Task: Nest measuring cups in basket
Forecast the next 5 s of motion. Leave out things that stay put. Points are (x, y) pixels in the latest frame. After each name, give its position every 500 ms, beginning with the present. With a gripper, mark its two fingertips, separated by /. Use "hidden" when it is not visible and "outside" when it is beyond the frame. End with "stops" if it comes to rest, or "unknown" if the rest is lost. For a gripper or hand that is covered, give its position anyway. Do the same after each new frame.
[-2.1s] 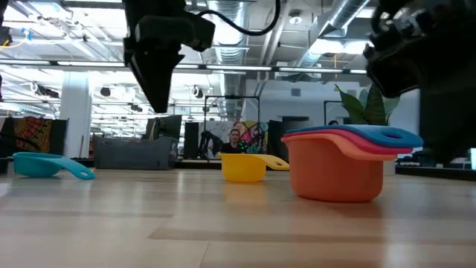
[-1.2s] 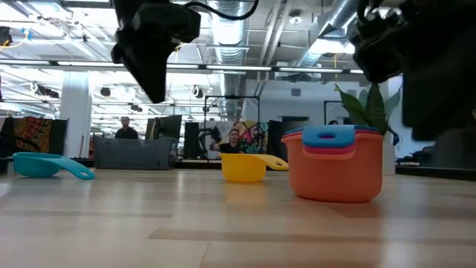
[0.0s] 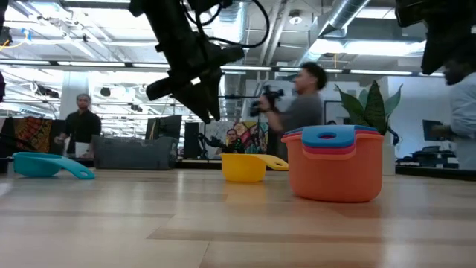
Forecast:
yellow measuring cup: (248, 167) (248, 167) (248, 167) (241, 167) (238, 164) (252, 135) (285, 69) (299, 58) (307, 62) (315, 65) (317, 82)
robot's left gripper: (214, 122)/(221, 120) (222, 141)/(229, 138) (221, 149)/(229, 147) (222, 156)/(229, 153) (227, 167)/(231, 165) (239, 152)/(240, 152) (284, 74)/(284, 73) (290, 58)/(290, 58) (305, 66)/(305, 65) (299, 84)/(300, 84) (298, 116)/(298, 116)
robot's right gripper: (425, 70)/(427, 75) (431, 93)/(432, 97) (418, 101)/(422, 106) (418, 101)/(422, 106) (416, 100)/(421, 105) (410, 97)/(415, 102) (414, 101)/(420, 107) (416, 96)/(422, 102) stops

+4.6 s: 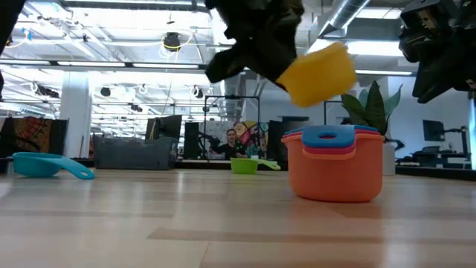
orange measuring cup: (335, 167) (330, 167) (325, 167) stops
yellow measuring cup: (318, 74) (317, 84) (315, 94) (320, 96) (326, 118) (329, 138) stops
robot's left gripper: (301, 93)/(301, 92) (297, 117)/(297, 117) (298, 117)/(298, 117) (301, 114)/(301, 114) (298, 117)/(303, 114) (281, 126)/(292, 120) (266, 116)/(276, 110) (229, 82)/(236, 79) (181, 99)/(186, 99) (171, 85)/(176, 84) (201, 121)/(208, 119)
robot's right gripper: (416, 97)/(422, 103) (414, 96)/(420, 103) (414, 96)/(421, 103) (414, 96)/(420, 103) (414, 96)/(420, 103) (414, 96)/(419, 103) (409, 97)/(414, 103) (396, 92)/(400, 98) (395, 90)/(399, 97) (400, 96)/(405, 102) (395, 96)/(401, 102)

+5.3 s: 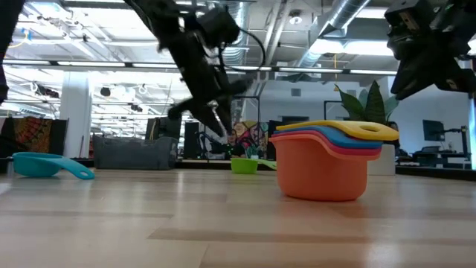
green measuring cup: (249, 165) (249, 165) (249, 165) (246, 163) (244, 164) (243, 166) (240, 165) (240, 164) (238, 166) (244, 157) (262, 114)
robot's left gripper: (225, 136)/(231, 134) (224, 142)/(229, 141) (229, 147)/(236, 145) (231, 153)/(243, 149) (228, 168)/(240, 166) (226, 171)/(232, 170) (234, 172)/(235, 172) (226, 172)/(231, 171) (224, 165)/(232, 165) (230, 165)/(231, 165) (234, 162)/(234, 162)
robot's right gripper: (392, 94)/(398, 100) (388, 92)/(394, 98) (379, 91)/(386, 98) (386, 87)/(395, 96) (392, 85)/(401, 94) (392, 86)/(402, 95) (393, 86)/(401, 94) (392, 86)/(402, 95) (393, 86)/(402, 95) (392, 86)/(401, 94) (388, 81)/(396, 90)

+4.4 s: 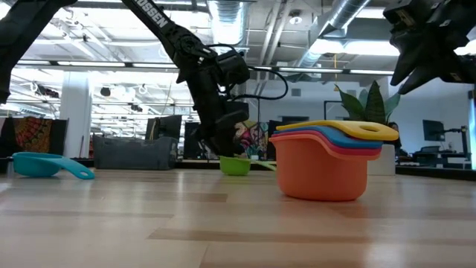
orange measuring cup: (323, 167) (323, 167) (323, 167) (323, 167) (323, 167) (323, 167) (312, 167) stops
pink measuring cup: (325, 158) (325, 158) (325, 158) (325, 158) (325, 158) (325, 158) (315, 157) stops
blue measuring cup: (326, 151) (326, 151) (326, 151) (326, 151) (326, 151) (326, 151) (317, 151) stops
yellow measuring cup: (329, 142) (329, 142) (329, 142) (329, 142) (329, 142) (329, 142) (317, 142) stops
green measuring cup: (240, 165) (258, 122) (276, 79) (302, 54) (342, 56) (335, 65) (322, 93) (320, 117) (320, 135) stops
robot's left gripper: (230, 165)/(232, 165) (233, 165)/(233, 165) (262, 104)/(262, 104) (303, 34)/(303, 34) (352, 64)/(352, 64) (342, 83)/(342, 83) (329, 116)/(329, 116) (328, 119)/(323, 118) (286, 100)/(288, 96) (220, 92)/(223, 89) (134, 102)/(144, 99)
robot's right gripper: (393, 86)/(402, 95) (390, 83)/(398, 92) (387, 80)/(394, 89) (384, 80)/(391, 89) (374, 71)/(381, 80) (373, 75)/(380, 84) (373, 75)/(380, 84) (377, 74)/(383, 83) (376, 74)/(383, 83) (381, 75)/(387, 85) (381, 75)/(388, 85)

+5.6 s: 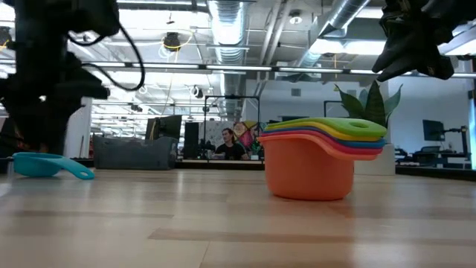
teal measuring cup: (47, 165) (47, 165) (47, 165) (47, 165) (50, 166) (54, 166) (158, 101) (236, 68) (296, 57) (294, 71) (305, 88)
robot's left gripper: (35, 148)/(48, 149) (24, 150)/(38, 151) (29, 136)/(44, 137) (1, 145)/(18, 148) outside/(11, 157) (28, 153)/(29, 153) (123, 120)/(123, 120) (229, 65)/(229, 65) (275, 65)/(275, 65) (271, 80)/(271, 80) (277, 95)/(277, 95)

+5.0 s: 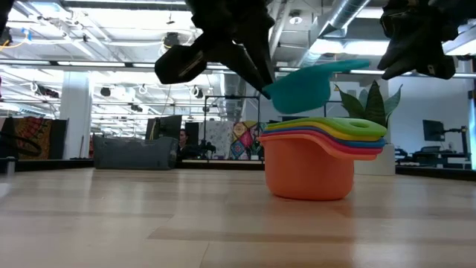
teal measuring cup: (305, 88) (302, 92) (302, 92) (308, 100) (323, 128) stops
robot's left gripper: (277, 95)/(277, 95) (276, 97)/(276, 97) (276, 97)/(277, 97) (276, 97)/(276, 97) (267, 104)/(282, 93) (137, 83)/(162, 75) outside outside outside outside outside
robot's right gripper: (380, 70)/(385, 80) (381, 69)/(385, 80) (378, 71)/(383, 81) (378, 71)/(383, 81) (378, 71)/(383, 81) (380, 72)/(385, 82) (377, 80)/(382, 89) (375, 82)/(380, 90) (378, 81)/(383, 90) (374, 84)/(380, 92) (371, 86)/(378, 94)

